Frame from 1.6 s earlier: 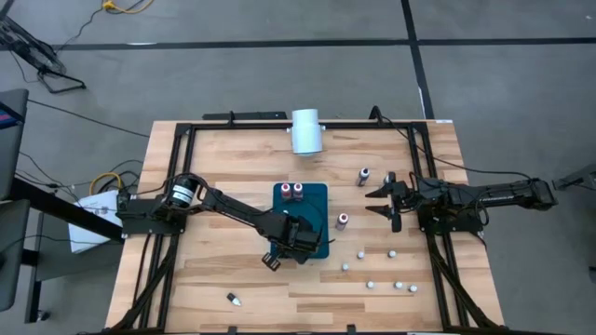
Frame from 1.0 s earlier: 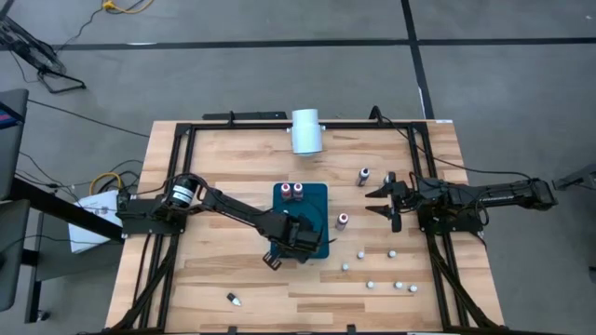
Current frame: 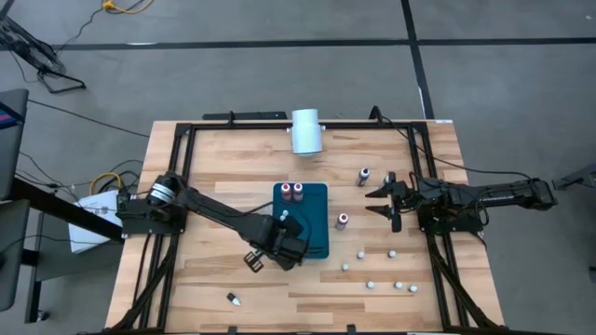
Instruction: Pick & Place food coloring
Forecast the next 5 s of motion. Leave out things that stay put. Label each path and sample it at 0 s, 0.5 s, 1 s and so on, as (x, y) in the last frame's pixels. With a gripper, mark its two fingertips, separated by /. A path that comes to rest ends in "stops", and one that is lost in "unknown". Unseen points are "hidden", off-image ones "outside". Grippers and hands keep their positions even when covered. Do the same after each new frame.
small dark food coloring bottle with white cap: (234, 299) hidden hidden hidden hidden hidden hidden (277, 282) (272, 278) (278, 288) (278, 288)
robot's left gripper: (278, 246)/(278, 246) (259, 254)/(257, 257) (238, 285)/(230, 296) (241, 290)/(232, 301) (241, 295)/(232, 305) (239, 298)/(234, 304) (256, 297)/(253, 301) (281, 290)/(279, 296) (277, 278)/(275, 283) (282, 287)/(281, 292) (282, 287)/(281, 293)

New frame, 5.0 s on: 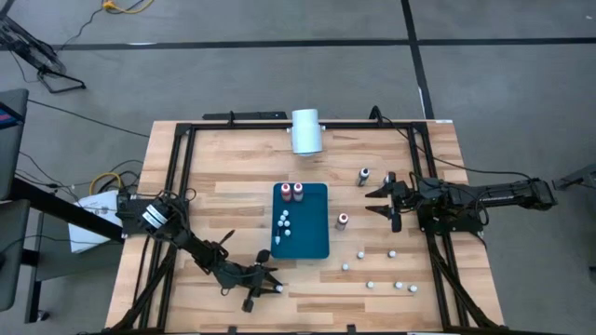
robot's left gripper: (282, 287)/(281, 293) (283, 283)/(280, 294) (279, 282)/(276, 292) (275, 282)/(271, 292) (270, 276)/(264, 285) (274, 280)/(267, 288) stops

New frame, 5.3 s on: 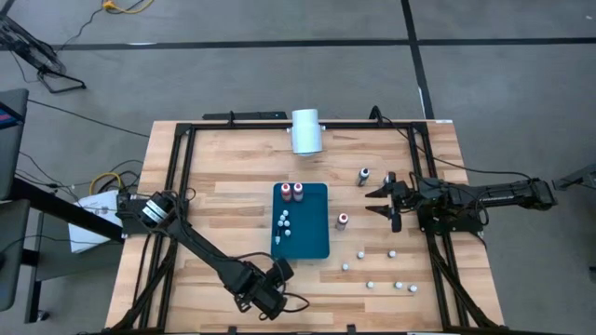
robot's left gripper: (278, 284)/(270, 290) (277, 285)/(274, 287) (280, 288)/(277, 290) (291, 285)/(288, 288) (295, 270)/(292, 273) (302, 249)/(300, 252) (307, 227)/(305, 230) (308, 210)/(306, 214) (299, 208)/(297, 212) stops

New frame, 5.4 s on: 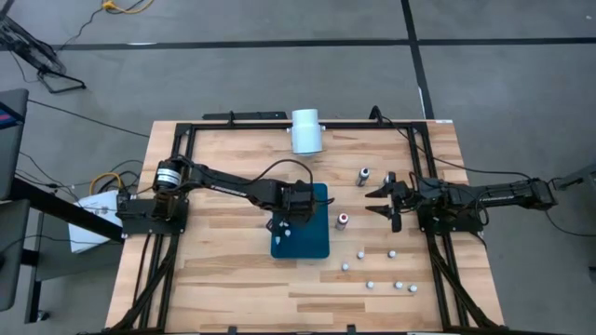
robot's left gripper: (298, 210)/(296, 214) (300, 212)/(297, 215) (300, 210)/(296, 216) (301, 211)/(297, 216) (299, 209)/(295, 215) (298, 213)/(294, 219) (279, 216)/(276, 223) (254, 212)/(252, 219) (242, 216)/(240, 223) (239, 211)/(238, 219) (232, 205)/(231, 213)

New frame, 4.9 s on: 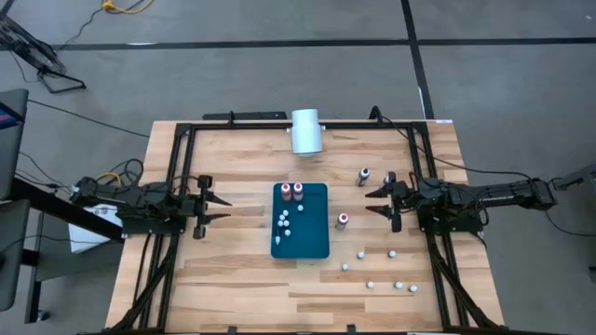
robot's right gripper: (365, 207)/(365, 197) (365, 207)/(365, 197) (365, 207)/(365, 197) (365, 207)/(365, 197) (366, 183)/(367, 178) (352, 181)/(355, 171) (359, 179)/(360, 168) (365, 170)/(365, 160) (365, 177)/(366, 165) (364, 181)/(365, 169) (363, 176)/(363, 171)

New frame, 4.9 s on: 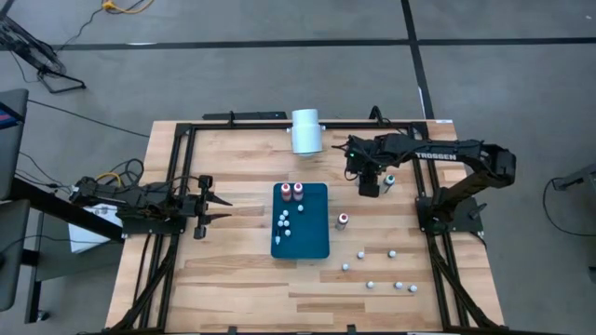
large black food coloring bottle: (362, 177) hidden hidden hidden hidden hidden hidden hidden (319, 198) stops
robot's right gripper: (362, 178)/(363, 171) (364, 171)/(365, 165) (349, 166)/(348, 159) (325, 184)/(324, 177) (320, 200)/(318, 193) (323, 198)/(321, 192) (322, 196)/(320, 189) (322, 197)/(319, 188) (321, 197)/(317, 186) (338, 195)/(336, 181) (374, 175)/(382, 163)

